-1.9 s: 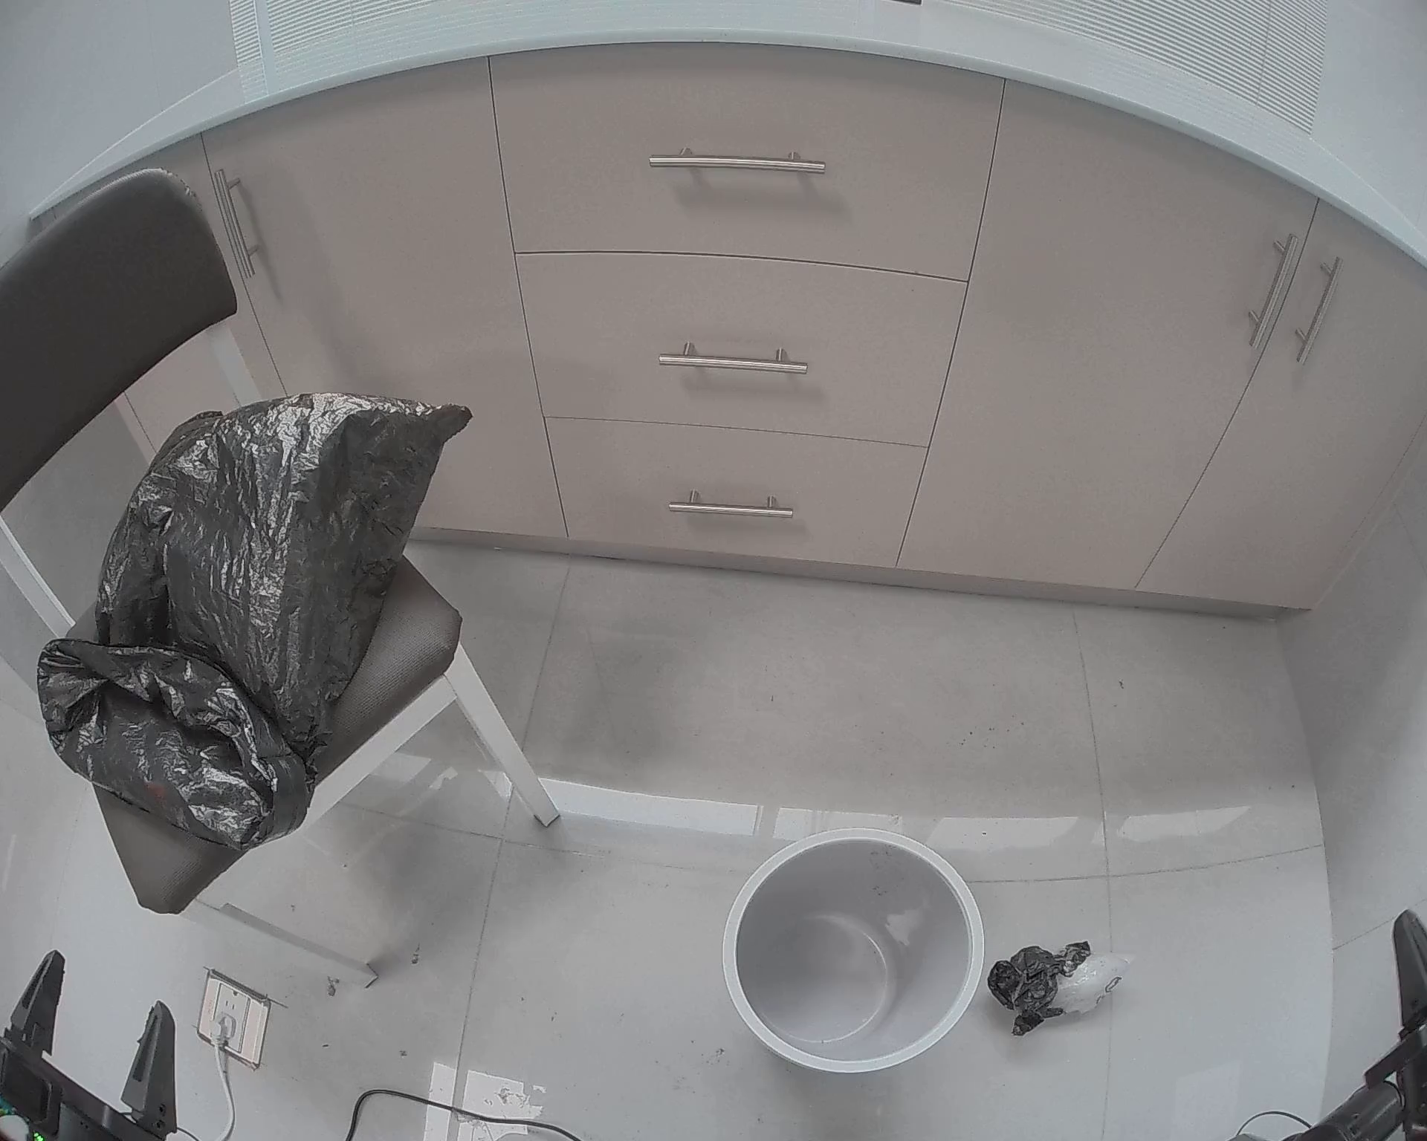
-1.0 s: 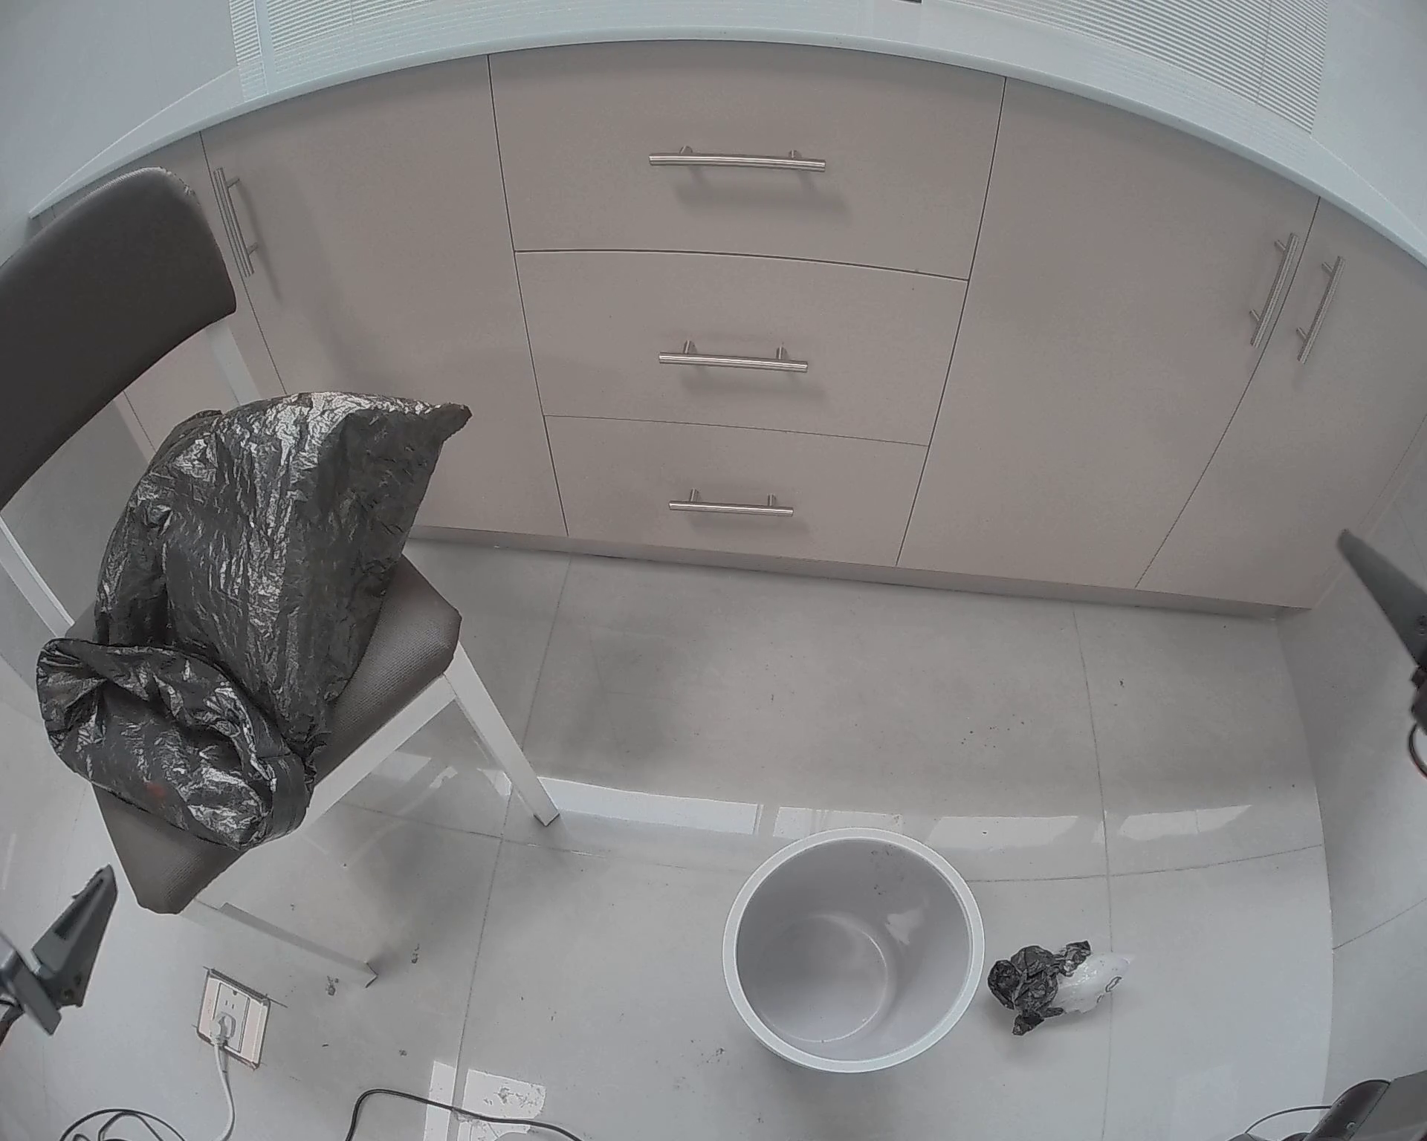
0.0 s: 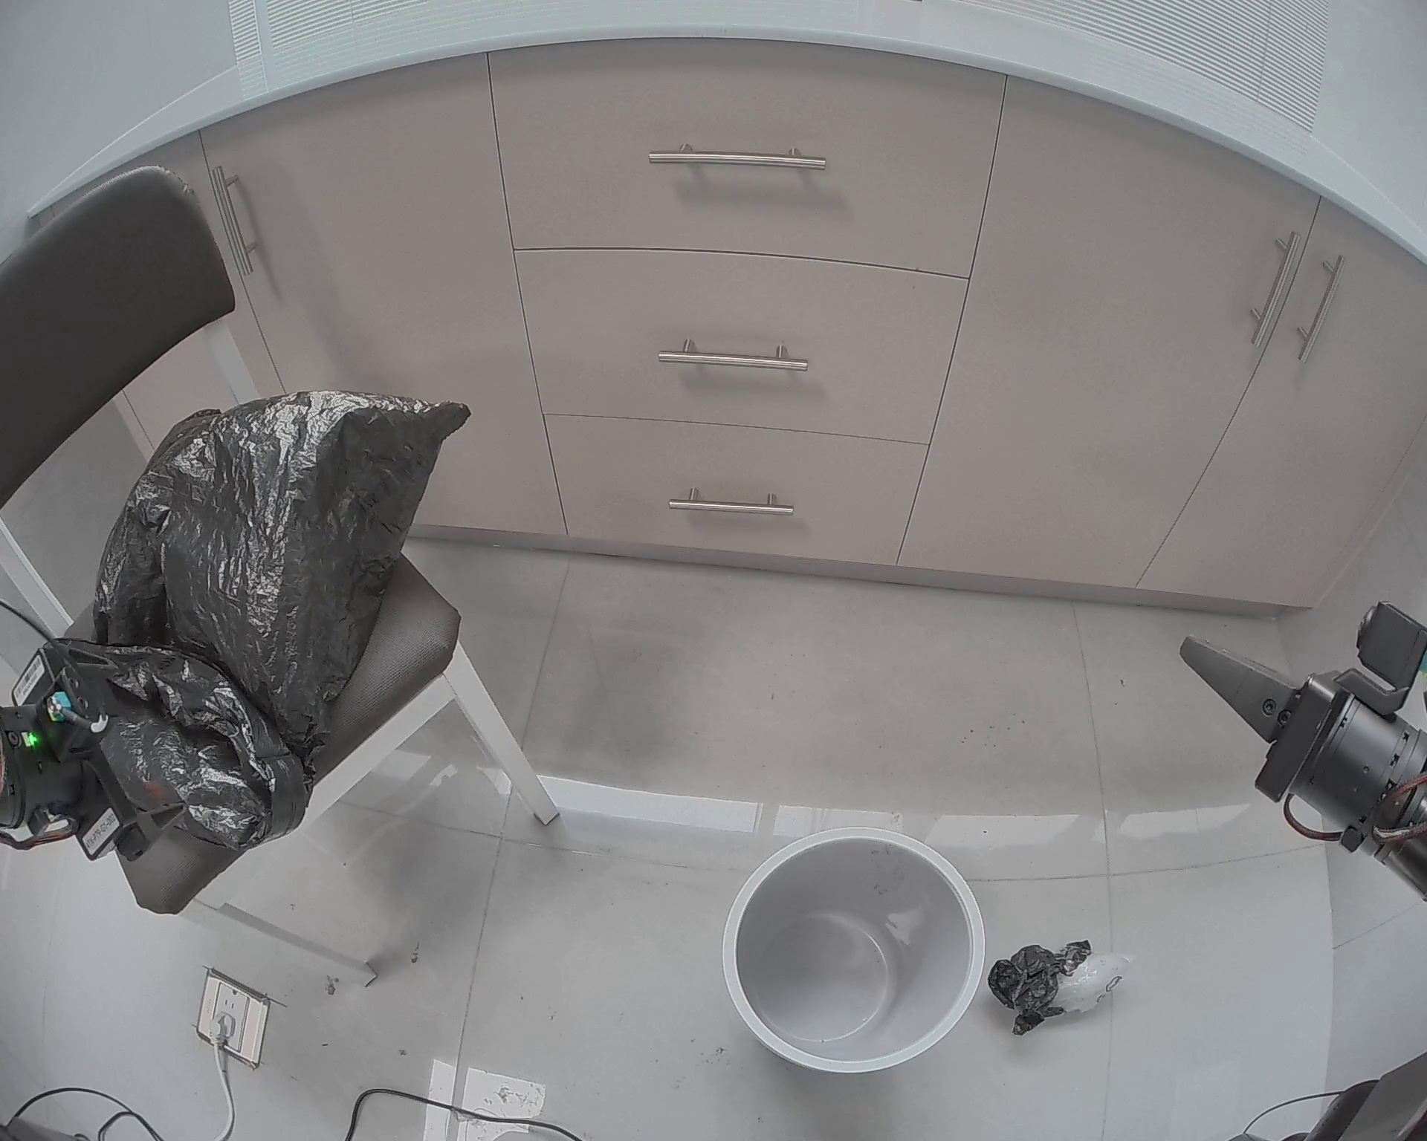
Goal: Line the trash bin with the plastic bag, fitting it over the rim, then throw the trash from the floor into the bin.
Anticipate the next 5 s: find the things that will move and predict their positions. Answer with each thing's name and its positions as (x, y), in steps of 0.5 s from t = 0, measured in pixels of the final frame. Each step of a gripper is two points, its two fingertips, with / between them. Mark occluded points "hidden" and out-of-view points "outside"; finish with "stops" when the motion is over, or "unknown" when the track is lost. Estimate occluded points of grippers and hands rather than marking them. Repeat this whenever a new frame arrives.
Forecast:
black plastic bag: (241, 606) (241, 606) (241, 606) (250, 601) (256, 596) (273, 593) (317, 577) (367, 558) (446, 518) (557, 526) (631, 551)
robot's left gripper: (112, 673)/(180, 801) (155, 642)/(219, 753) (178, 653)/(242, 757) (197, 642)/(259, 745) (219, 655)/(268, 735) (259, 698)/(262, 702) (321, 582)/(326, 582) (377, 502)/(382, 497) (496, 355)/(502, 350) (639, 372)/(646, 367) (741, 400)/(749, 394)
robot's right gripper: (1191, 638)/(1193, 638) (1177, 647)/(1180, 648) (1176, 647)/(1178, 647) (1176, 646)/(1178, 646) (1175, 641)/(1177, 642) (1175, 640)/(1177, 641) (1170, 649)/(1173, 650) (1117, 720)/(1120, 719) (1069, 785)/(1073, 784) (958, 831)/(1050, 787) (819, 839)/(932, 785)

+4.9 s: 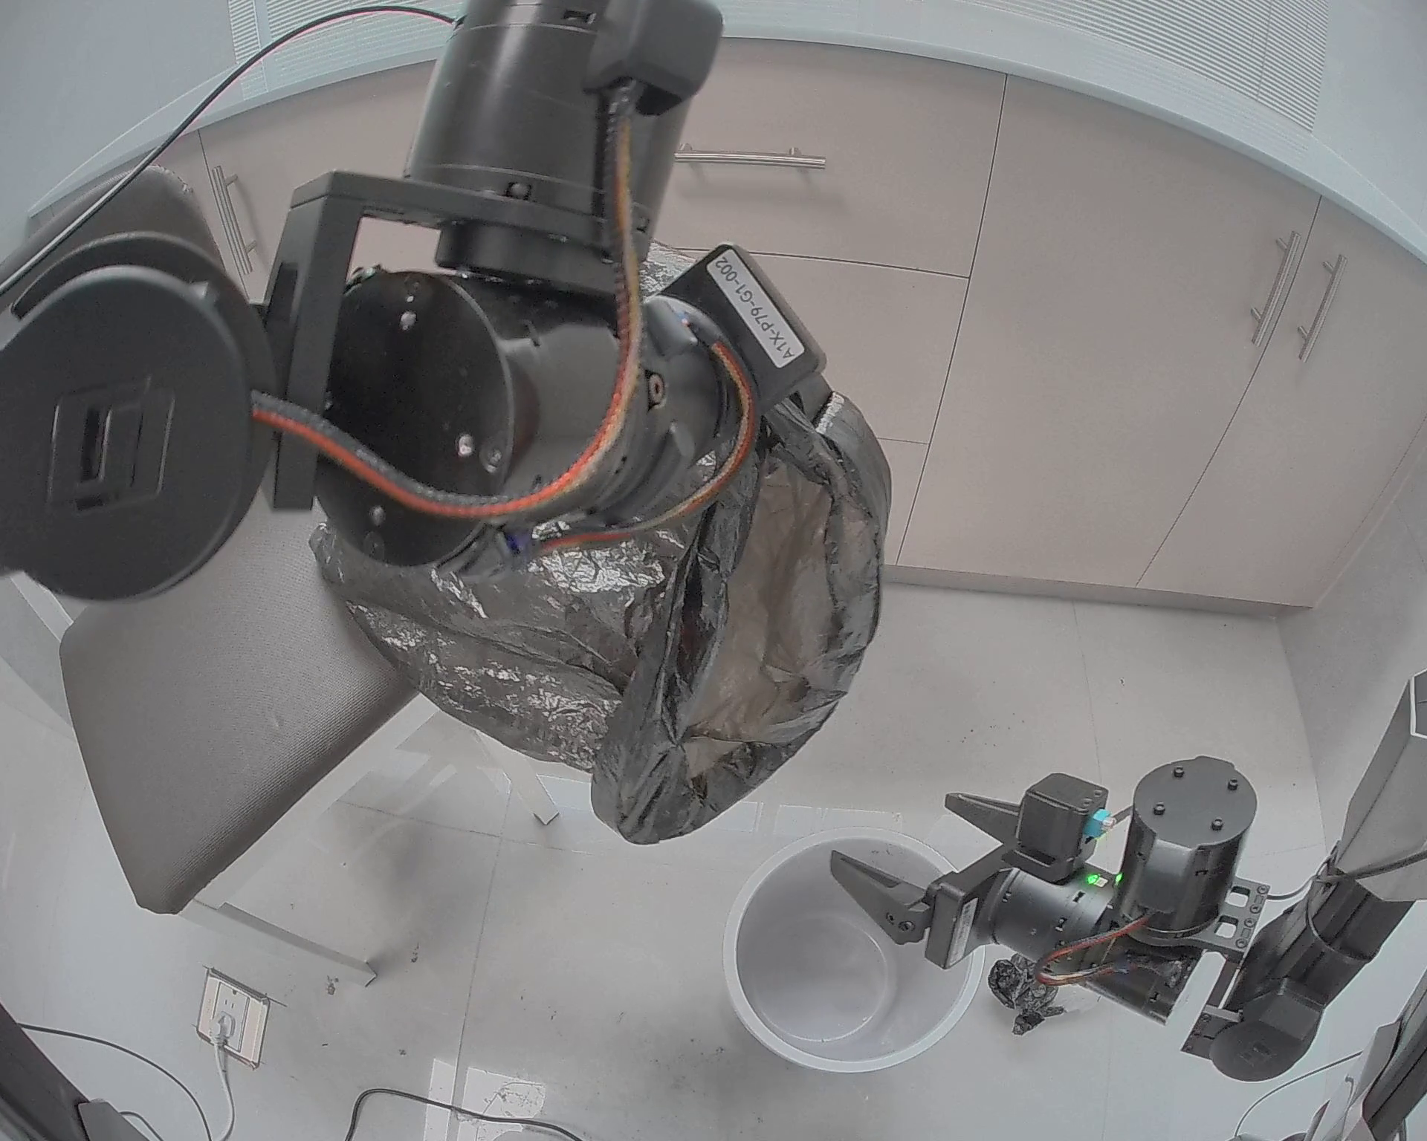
black plastic bag: (624, 546) (658, 573) (701, 602) (801, 638) (939, 731) (990, 796) (984, 843) (965, 895) (941, 907) (926, 872) (890, 851)
robot's left gripper: (725, 397)/(733, 391) (772, 445)/(780, 439) (774, 453)/(782, 448) (807, 471)/(815, 466) (826, 598)/(835, 594) (788, 679)/(797, 675) (744, 749)/(754, 746) (701, 781)/(711, 778) (699, 805)/(708, 802) (684, 784)/(691, 781) (684, 793)/(691, 790)
robot's right gripper: (839, 851)/(949, 796) (775, 742)/(898, 694) (844, 689)/(861, 684) (992, 660)/(996, 659) (1116, 768)/(1119, 767) (1159, 843)/(1160, 841) (1199, 932)/(1200, 930) (1196, 972)/(1196, 969) (1154, 960)/(1155, 957) (1113, 878)/(1116, 876) (1028, 823)/(1031, 822)

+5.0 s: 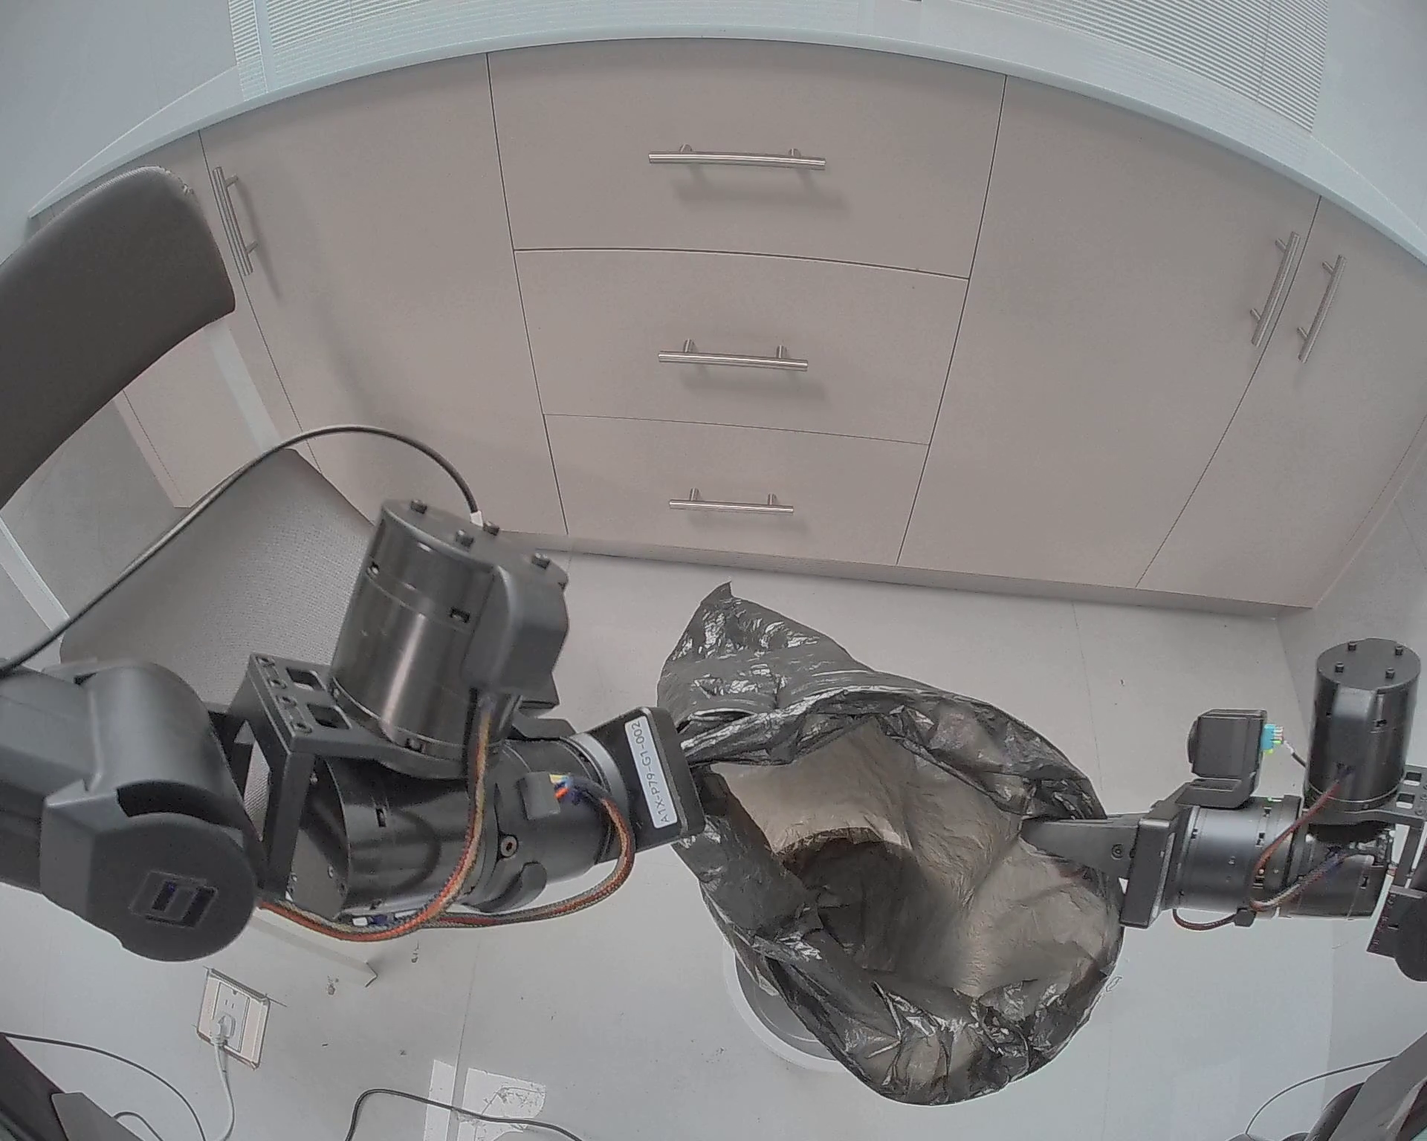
black plastic bag: (890, 851) (867, 870) (845, 896) (838, 911) (834, 929) (840, 925) stops
robot's left gripper: (684, 793)/(691, 790) (712, 849)/(718, 847) (722, 906)/(728, 905) (699, 926)/(705, 926) (639, 922)/(645, 923) (661, 927)/(666, 929) (693, 931)/(698, 931) (699, 935)/(704, 936) (707, 929)/(712, 929) (717, 924)/(722, 924) (723, 919)/(727, 919)
robot's right gripper: (1028, 823)/(1031, 822) (975, 825)/(978, 824) (960, 935)/(962, 934) (957, 945)/(960, 944) (981, 922)/(984, 921) (991, 929)/(994, 928) (999, 940)/(1002, 939) (994, 942)/(1007, 938) (950, 936)/(1034, 912) (881, 781)/(977, 770) (799, 647)/(901, 655)

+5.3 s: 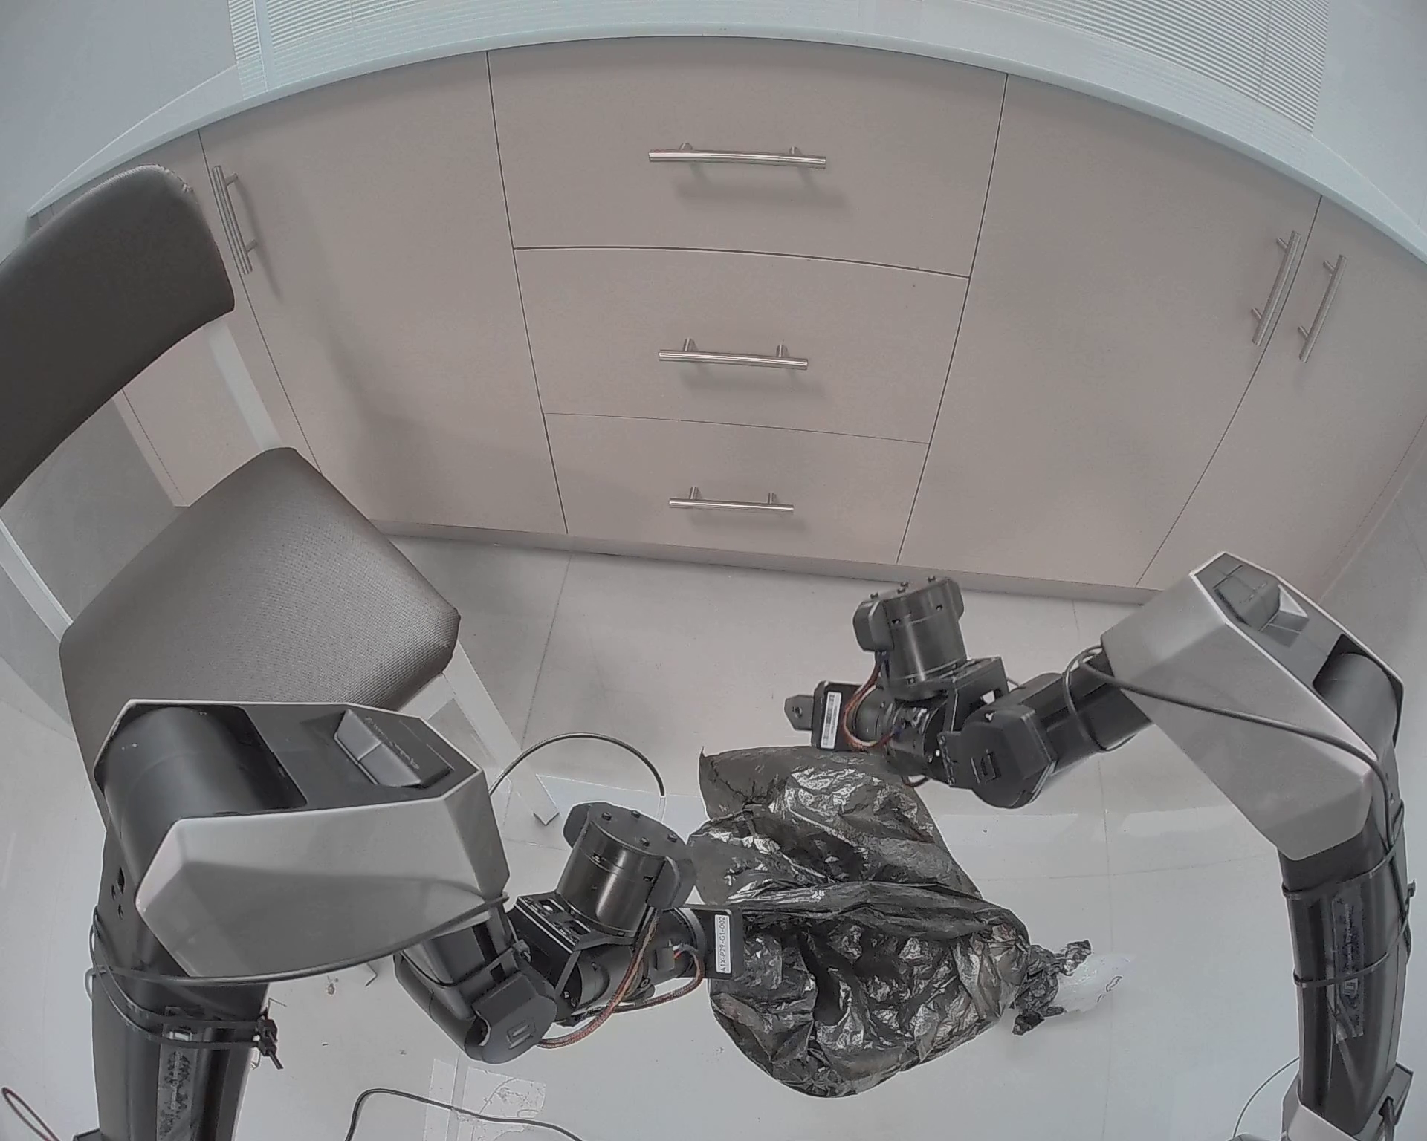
robot's right gripper: (795, 701)/(895, 708) (801, 761)/(898, 766) (807, 796)/(905, 797) (855, 808)/(860, 809) (857, 859)/(861, 860) (891, 933)/(895, 932) (899, 930)/(903, 930) (837, 855)/(945, 845) (764, 702)/(874, 690) (729, 720)/(828, 699) (717, 752)/(814, 729)

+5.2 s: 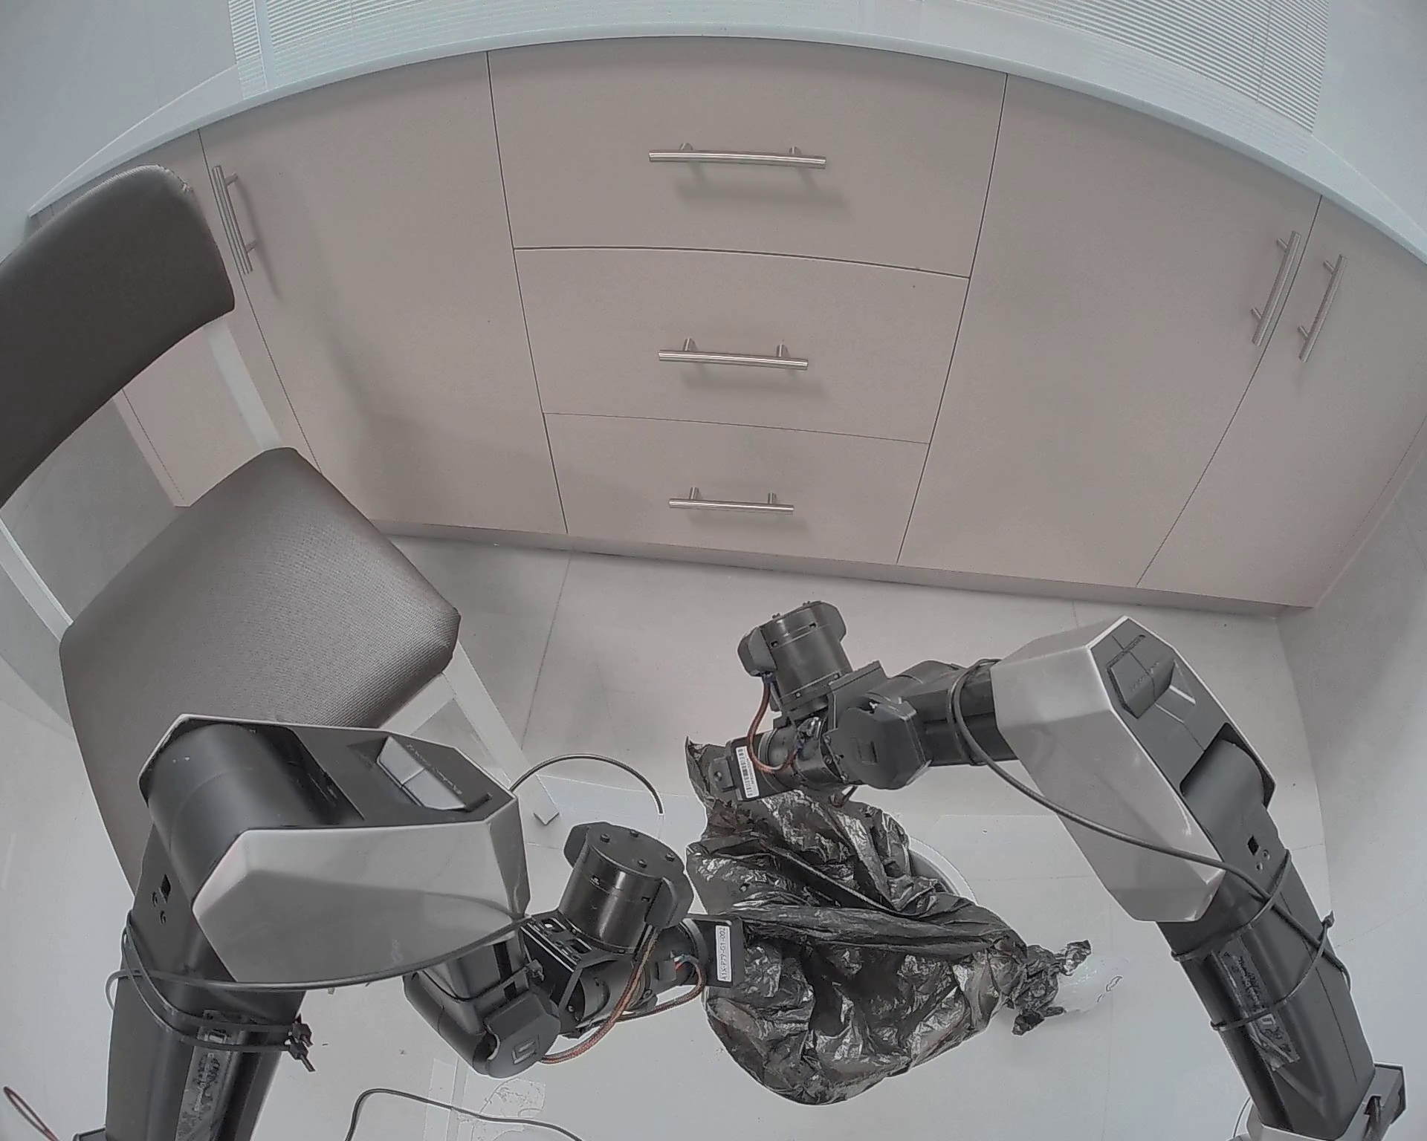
robot's right gripper: (718, 770)/(814, 747) (739, 783)/(811, 765) (773, 770)/(778, 769) (824, 811)/(828, 810) (841, 834)/(846, 833) (733, 755)/(827, 717) (745, 809)/(832, 771) (756, 828)/(821, 799) (805, 824)/(809, 823) (850, 868)/(854, 867) (873, 914)/(877, 912)

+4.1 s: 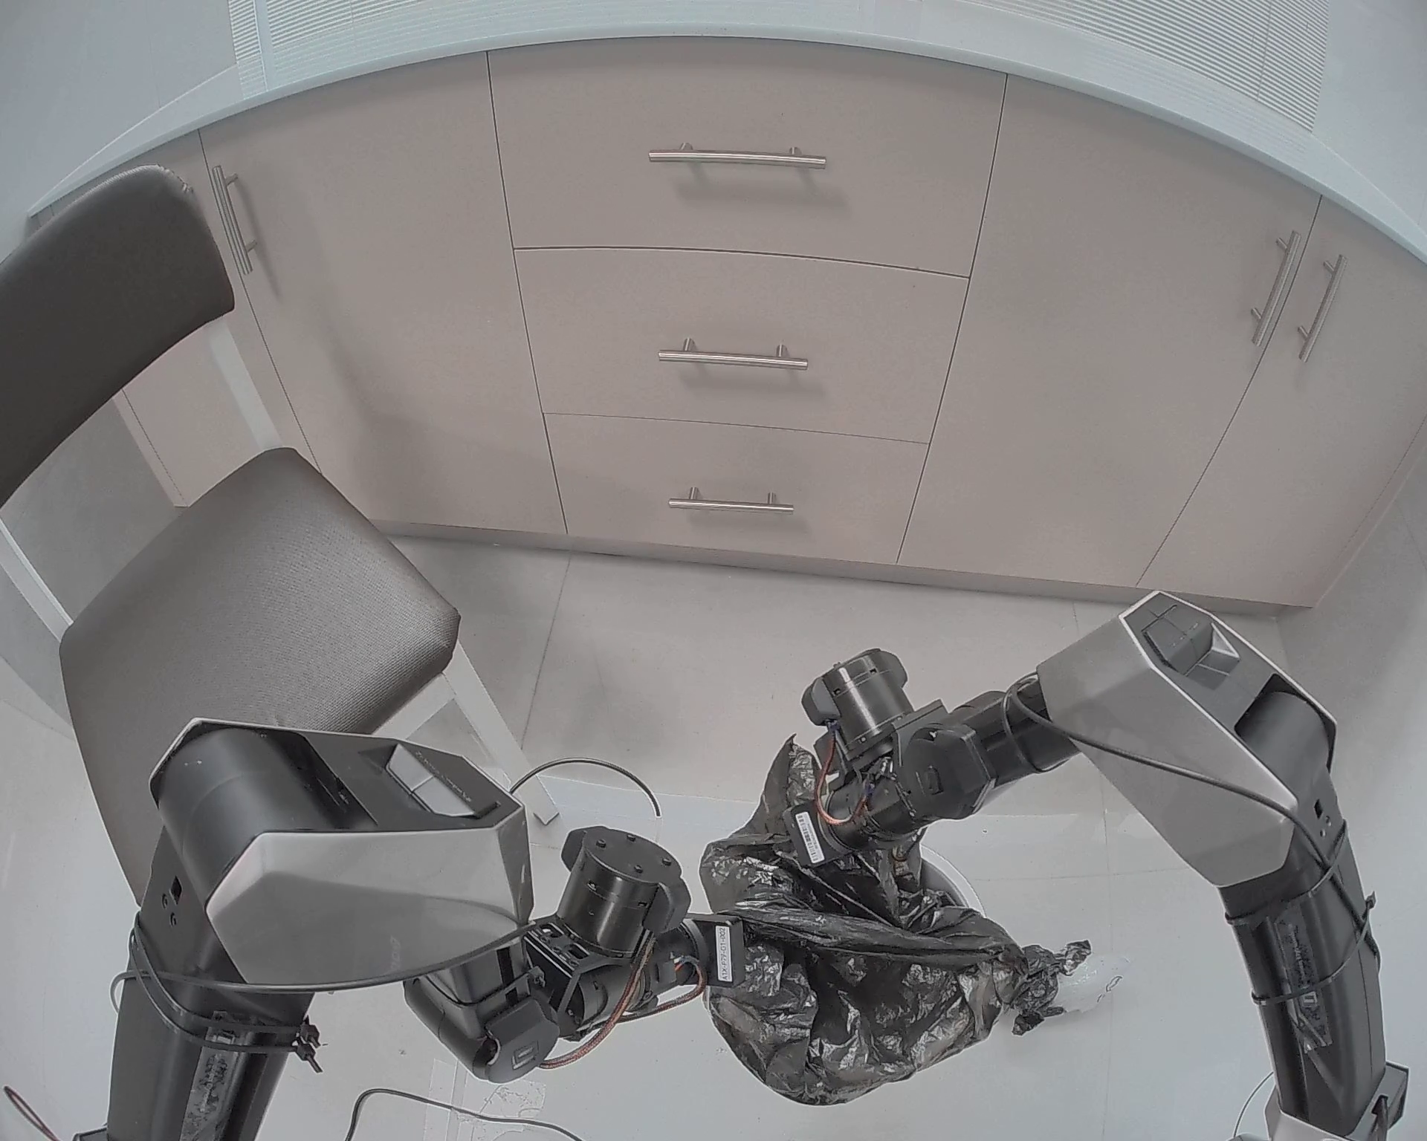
robot's right gripper: (814, 832)/(818, 831) (858, 880)/(862, 878) (870, 913)/(874, 912) (863, 921)/(884, 910) (833, 939)/(924, 901) (845, 928)/(944, 893) (829, 831)/(930, 812) (847, 818)/(935, 790) (851, 841)/(936, 813) (892, 838)/(896, 836) (881, 864)/(886, 862)

